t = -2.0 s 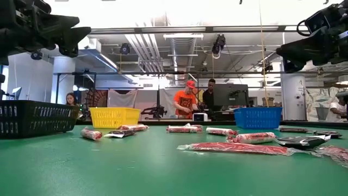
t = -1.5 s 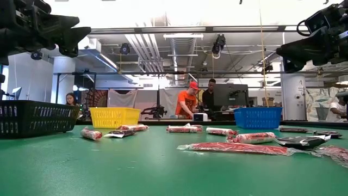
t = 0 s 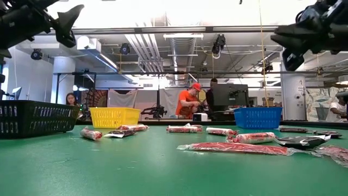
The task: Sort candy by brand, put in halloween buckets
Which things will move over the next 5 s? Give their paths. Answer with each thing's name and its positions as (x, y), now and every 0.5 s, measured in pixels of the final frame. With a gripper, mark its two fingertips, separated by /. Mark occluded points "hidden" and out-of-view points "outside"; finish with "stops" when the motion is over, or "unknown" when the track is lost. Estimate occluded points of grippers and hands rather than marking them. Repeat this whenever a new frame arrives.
left gripper: (64, 0)/(84, 6) (70, 0)/(86, 11) (75, 0)/(89, 17) (97, 14)/(104, 29) (118, 28)/(120, 41) (121, 12)/(125, 30) (120, 7)/(125, 25) (116, 17)/(122, 33) (113, 16)/(120, 31) (110, 13)/(117, 28) (106, 4)/(112, 19)
right gripper: (274, 30)/(271, 38) (258, 48)/(256, 54) (241, 65)/(242, 70) (237, 77)/(238, 80) (232, 88)/(234, 90) (218, 89)/(220, 91) (220, 91)/(224, 95) (270, 102)/(272, 100) (241, 112)/(239, 109) (217, 122)/(214, 118) (217, 131)/(218, 128)

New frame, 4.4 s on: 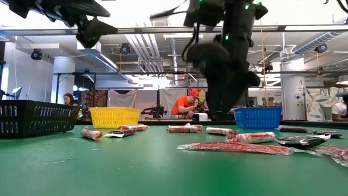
Smarties candy roll: (222, 132) (221, 131) (218, 120) (235, 89) (248, 95) hidden hidden hidden hidden hidden hidden
Smarties candy roll: (184, 130) (184, 130) (184, 130) (184, 130) (184, 130) (184, 130) (184, 130) (184, 130) (184, 129) (183, 127) (225, 95)
left gripper: (111, 15)/(118, 30) (107, 6)/(113, 21) (105, 0)/(111, 16) (106, 0)/(113, 17) (107, 0)/(114, 17) (108, 2)/(115, 20) (109, 7)/(117, 23) (111, 10)/(119, 26) (113, 10)/(121, 26) stops
right gripper: (217, 120)/(213, 115) (217, 129)/(217, 126) (215, 122)/(217, 120) (234, 91)/(236, 90) (247, 94)/(250, 93) (231, 94)/(235, 93) (198, 96)/(203, 96) (182, 115)/(186, 114) (184, 132)/(187, 130) (184, 130)/(186, 128) (226, 96)/(228, 94)

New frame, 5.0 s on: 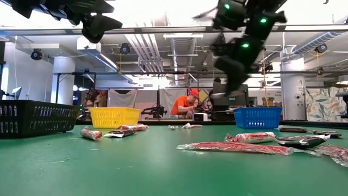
yellow-green wrapped candy stick: (173, 127) (173, 127) (173, 127) (173, 127) (173, 127) (173, 127) (176, 125) (163, 95) (140, 51) hidden hidden
left gripper: (114, 9)/(122, 25) (118, 16)/(125, 30) (130, 32)/(132, 45) (164, 60)/(157, 70) (175, 102)/(165, 107) (177, 125)/(166, 125) (176, 128)/(170, 128) (156, 98)/(153, 97) (108, 58)/(106, 56) (63, 71)/(60, 69) (17, 84)/(14, 82)
right gripper: (226, 96)/(228, 94) (240, 97)/(246, 95) (247, 92)/(255, 91) (243, 77)/(252, 78) (244, 63)/(252, 66) (244, 62)/(252, 65) (244, 64)/(252, 67) (244, 66)/(252, 69) (242, 68)/(250, 71) (241, 70)/(249, 73) (239, 72)/(247, 76)

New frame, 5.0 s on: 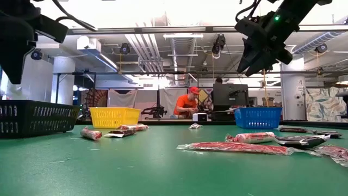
wrapped red licorice stick: (242, 148) (242, 148) (242, 148) (242, 148) (242, 148) (242, 148) (243, 148) (241, 144) (191, 111) (97, 57) (92, 31)
left gripper: (17, 84)/(14, 82) (54, 44)/(46, 43) (90, 4)/(79, 4) (90, 20)/(83, 20) (89, 35)/(84, 34) (90, 37)/(85, 36) (91, 35)/(86, 34) (93, 33)/(87, 32) (97, 33)/(89, 33) (100, 23)/(87, 34) (91, 14)/(94, 21)
right gripper: (239, 72)/(247, 76) (235, 73)/(241, 75) (231, 75)/(234, 75) (241, 97)/(236, 96) (241, 105)/(231, 105) (216, 114)/(209, 112) (211, 151)/(203, 144) (201, 150)/(198, 147) (161, 105)/(158, 102) (75, 29)/(78, 32) (79, 15)/(82, 16)

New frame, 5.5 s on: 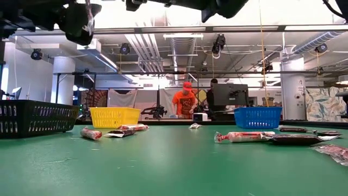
wrapped red licorice stick: (88, 4) (94, 2) (80, 19) hidden hidden hidden hidden hidden hidden hidden hidden
dark brown chocolate packet: (120, 133) (120, 133) (120, 133) (120, 133) (120, 133) (120, 133) (120, 133) (120, 133) (135, 133) (180, 134) (187, 134)
left gripper: (82, 5)/(101, 8) (93, 7)/(96, 5) (78, 34)/(80, 32) (67, 48)/(68, 45) (56, 62)/(55, 58) (64, 58)/(64, 54) (86, 41)/(88, 38) (86, 45)/(89, 42) stops
right gripper: (83, 0)/(85, 0) (87, 0)/(90, 0) (87, 0)/(98, 4) (103, 26)/(114, 31) (119, 51)/(131, 58) (126, 73)/(139, 81) (122, 97)/(136, 103) (123, 128)/(139, 129) (125, 132)/(139, 130) (171, 104)/(177, 104) (186, 119)/(190, 118)

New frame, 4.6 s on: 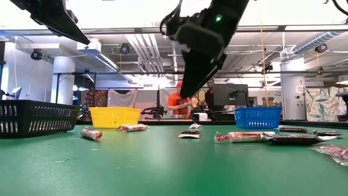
dark brown chocolate packet: (190, 134) (187, 134) (178, 134) (173, 134) (172, 134) (169, 134) (164, 124) (155, 100) (146, 76) (145, 116) (161, 134)
left gripper: (88, 44)/(90, 41) (89, 44)/(91, 41) (90, 44)/(92, 41) (92, 42)/(94, 40) (93, 41)/(96, 38) (94, 40)/(96, 37) (95, 40)/(97, 37) (96, 42)/(98, 39) (97, 44)/(99, 41) (100, 57)/(111, 51) (102, 64)/(115, 59)
right gripper: (182, 97)/(186, 97) (187, 124)/(191, 123) (172, 122)/(181, 122) (162, 123)/(176, 121) (163, 131)/(175, 128) (162, 132)/(172, 131) (158, 123)/(167, 123) (149, 96)/(158, 99) (140, 70)/(150, 76) (136, 57)/(140, 62) (149, 83)/(153, 86)

